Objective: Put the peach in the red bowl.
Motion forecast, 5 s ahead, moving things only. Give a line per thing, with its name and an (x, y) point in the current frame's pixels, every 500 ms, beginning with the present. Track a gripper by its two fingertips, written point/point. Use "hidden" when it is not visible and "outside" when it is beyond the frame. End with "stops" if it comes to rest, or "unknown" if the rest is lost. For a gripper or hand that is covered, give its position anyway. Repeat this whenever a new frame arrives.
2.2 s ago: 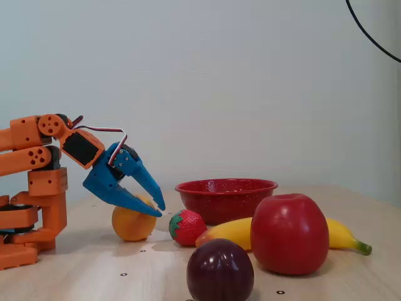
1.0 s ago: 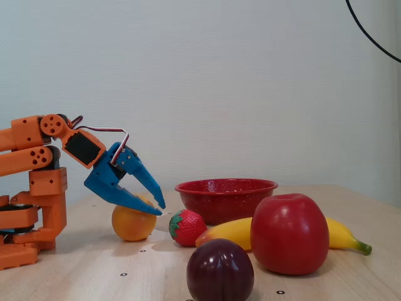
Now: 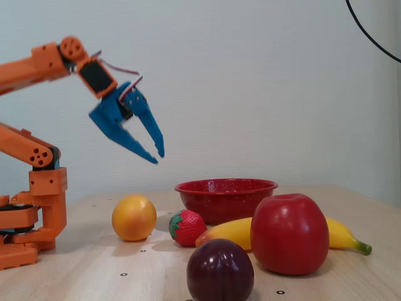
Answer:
blue robot gripper: (157, 163)/(163, 157) (140, 175)/(169, 163) (124, 188)/(175, 170) (109, 200)/(180, 178) (105, 213)/(177, 193) (100, 226)/(175, 208) (103, 231)/(176, 213) (106, 234)/(178, 214) (108, 238)/(179, 216) (108, 241)/(177, 218) (109, 241)/(176, 220)

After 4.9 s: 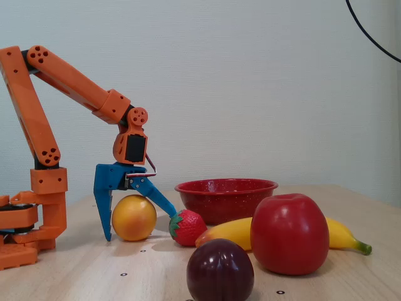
yellow-orange peach: (134, 218) (134, 218) (140, 217) (141, 217) (144, 198) (158, 164) (188, 151) (212, 152) (229, 174) (246, 196) (242, 195)
blue robot gripper: (109, 241)/(177, 219) (110, 241)/(174, 223) (118, 234)/(171, 223) (119, 233)/(171, 222) (122, 214)/(174, 203) (141, 182)/(187, 165) (179, 172)/(211, 142) (204, 165)/(227, 129) (211, 159)/(230, 131) (218, 154)/(232, 133) (199, 175)/(209, 161)

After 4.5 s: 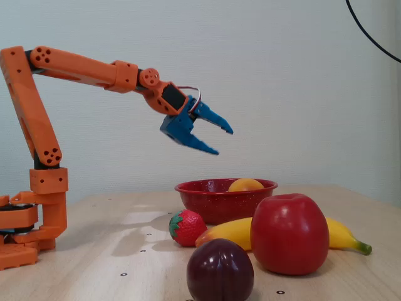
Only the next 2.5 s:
yellow-orange peach: (246, 196) (242, 195) (237, 195) (238, 195) (242, 196) (244, 196)
blue robot gripper: (218, 154)/(232, 133) (199, 175)/(209, 161) (180, 197)/(185, 188) (169, 209)/(172, 203) (163, 215)/(166, 209) (160, 218)/(163, 212)

